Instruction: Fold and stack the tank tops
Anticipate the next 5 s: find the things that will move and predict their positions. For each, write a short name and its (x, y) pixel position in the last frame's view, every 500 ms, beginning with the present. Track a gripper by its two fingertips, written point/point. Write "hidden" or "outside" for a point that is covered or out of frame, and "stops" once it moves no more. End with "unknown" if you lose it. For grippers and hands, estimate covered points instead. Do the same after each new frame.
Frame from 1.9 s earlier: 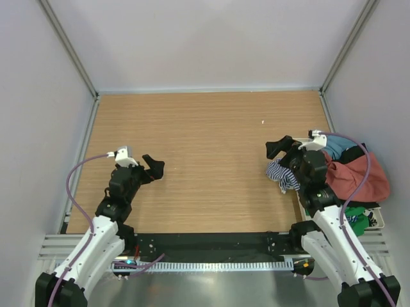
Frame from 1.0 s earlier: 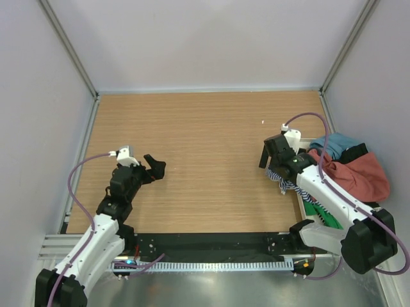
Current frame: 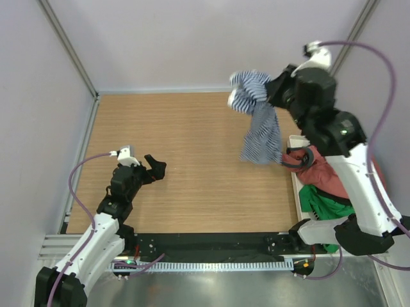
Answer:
navy and white striped tank top: (259, 119) (222, 123) (186, 127) (195, 167) (198, 177) (198, 176) (198, 176) (198, 175) (201, 174) (201, 173) (197, 172)
robot's left gripper: (146, 167)/(164, 163) (145, 167)/(164, 162) (140, 165)/(158, 159) (136, 167)/(154, 160) (142, 172)/(158, 166) (142, 172)/(159, 165) (142, 170)/(159, 163) (144, 168)/(158, 162) (145, 168)/(159, 161) (157, 159)/(161, 157) (157, 159)/(157, 159)
robot's right gripper: (268, 85)/(268, 85) (250, 80)/(250, 80) (192, 106)/(192, 106) (236, 110)/(258, 114) (216, 143)/(230, 140) (200, 165)/(214, 159) (209, 161)/(210, 161) (215, 152)/(215, 152) (223, 153)/(223, 153) (224, 154)/(224, 154) (233, 151)/(238, 151)

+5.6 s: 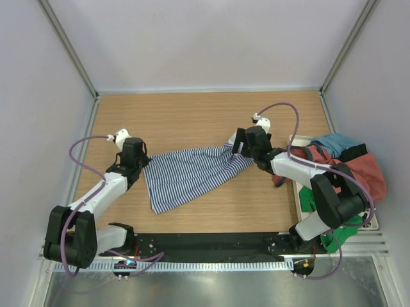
navy and white striped tank top: (193, 172) (192, 171) (197, 168) (200, 168) (201, 168) (201, 169) (200, 169) (198, 151) (192, 124) (200, 156) (191, 128)
robot's left gripper: (143, 157)/(143, 157) (136, 162)/(136, 162) (135, 163)/(135, 163) (136, 165)/(136, 165) (138, 164)/(138, 164) (139, 163)/(139, 163) (140, 163)/(140, 163) (141, 157)/(141, 157) (130, 111)/(130, 111) (120, 122)/(120, 122) (129, 106)/(129, 106)
robot's right gripper: (235, 145)/(253, 148) (232, 147)/(248, 149) (261, 151)/(261, 152) (244, 139)/(252, 140) (216, 128)/(224, 128) (209, 130)/(219, 130) (210, 130)/(214, 130) (215, 120)/(215, 120) (240, 90)/(240, 90) (259, 103)/(259, 103) (249, 86)/(249, 86)

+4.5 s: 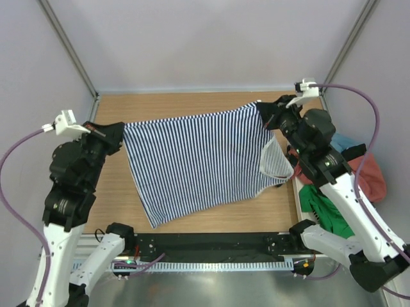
navy and white striped tank top: (201, 161) (190, 124) (187, 133) (199, 175) (191, 177) (190, 177) (190, 177) (201, 170) (206, 166) stops
robot's left gripper: (122, 121)/(122, 121) (128, 104)/(128, 104) (104, 126)/(104, 126) (135, 127)/(135, 127) (125, 135)/(139, 122) (122, 143)/(135, 129) (125, 153)/(137, 140) (134, 148)/(146, 137) (143, 129)/(152, 122) (144, 132)/(154, 124) (144, 132)/(153, 125)
robot's right gripper: (259, 102)/(259, 102) (250, 85)/(250, 85) (261, 103)/(261, 103) (238, 108)/(238, 108) (219, 110)/(232, 111) (242, 121)/(250, 122) (245, 133)/(250, 133) (267, 132)/(272, 134) (253, 105)/(261, 108) (233, 117)/(241, 119) (231, 120)/(236, 121)

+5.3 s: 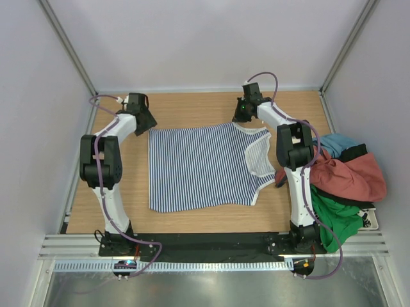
robot's left gripper: (144, 132)/(153, 126) (148, 134)/(152, 131) (150, 129)/(153, 127) (151, 127)/(151, 127) (149, 128)/(149, 128) (147, 137)/(147, 137) (146, 149)/(146, 149) (148, 160)/(148, 160) (143, 166)/(149, 162) (138, 166)/(151, 158) (144, 159)/(153, 154)
robot's right gripper: (233, 121)/(233, 121) (233, 121)/(233, 121) (232, 121)/(232, 121) (232, 120)/(232, 120) (235, 115)/(235, 115) (238, 129)/(238, 129) (242, 139)/(242, 139) (247, 151)/(247, 151) (246, 156)/(253, 158) (245, 151)/(255, 155) (242, 151)/(252, 154)

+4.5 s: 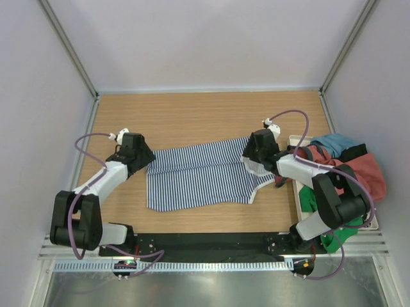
navy and white striped tank top: (207, 174) (207, 174) (208, 163) (209, 151) (209, 146) stops
robot's left gripper: (139, 165)/(152, 157) (144, 160)/(153, 155) (151, 146)/(151, 146) (141, 136)/(153, 127) (144, 168)/(153, 161) (144, 177)/(152, 171) (149, 176)/(151, 174) (153, 170)/(153, 170) (154, 162)/(158, 159) (146, 166)/(153, 162) (152, 175)/(152, 175)
robot's right gripper: (244, 151)/(254, 155) (243, 152)/(252, 155) (244, 143)/(247, 144) (244, 125)/(254, 129) (243, 162)/(252, 164) (244, 172)/(252, 173) (247, 172)/(247, 172) stops

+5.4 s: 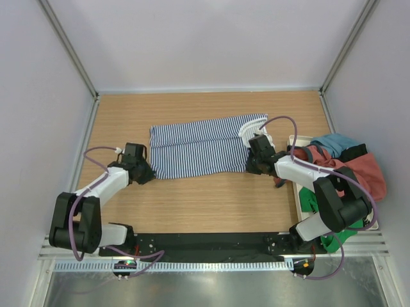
robot's left gripper: (153, 177)/(154, 177) (153, 177)/(156, 175) (153, 174)/(157, 171) (152, 171)/(157, 167) (154, 173)/(159, 170) (154, 174)/(154, 174) (151, 181)/(151, 180) (150, 165)/(151, 165) (149, 155)/(149, 155) (148, 150)/(148, 150) (148, 147)/(149, 147)
robot's right gripper: (247, 169)/(247, 169) (248, 169)/(248, 169) (248, 170)/(248, 170) (248, 170)/(248, 170) (248, 170)/(248, 170) (248, 170)/(248, 170) (249, 170)/(249, 170) (244, 149)/(244, 149) (243, 139)/(243, 139) (240, 135)/(240, 135) (239, 133)/(239, 133)

